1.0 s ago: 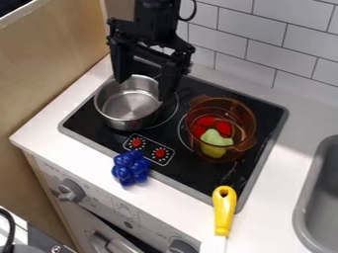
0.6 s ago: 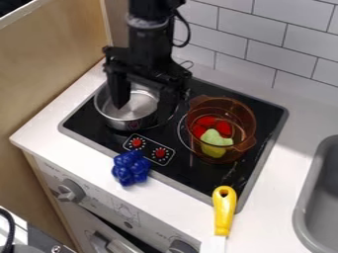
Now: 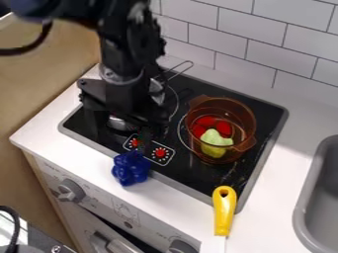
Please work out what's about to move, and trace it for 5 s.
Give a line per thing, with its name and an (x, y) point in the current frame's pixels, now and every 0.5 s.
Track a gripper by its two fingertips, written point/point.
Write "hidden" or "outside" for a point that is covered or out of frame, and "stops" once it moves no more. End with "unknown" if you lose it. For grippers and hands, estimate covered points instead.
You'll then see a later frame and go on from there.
blue toy grapes: (131, 168) (129, 170) (126, 173) (123, 176) (123, 177) (123, 178) (121, 169) (121, 142) (140, 93) (167, 76) (181, 79)
black robot gripper: (96, 139)/(142, 156) (96, 144)/(142, 160) (98, 153)/(143, 169) (99, 163)/(145, 178) (101, 170)/(144, 185) (102, 176)/(143, 190) (101, 168)/(141, 182) (99, 143)/(143, 156) (119, 92)/(163, 105) (147, 76)/(186, 89) (161, 79)/(198, 91)

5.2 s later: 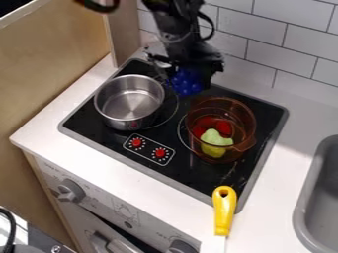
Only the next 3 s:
blue toy grapes: (187, 81) (196, 81) (199, 82) stops
black robot gripper: (167, 81)/(203, 91) (178, 82)/(213, 92) (181, 83)/(215, 91) (179, 83)/(216, 90) (177, 85)/(215, 92) (173, 63)/(214, 71) (144, 74)/(189, 81)

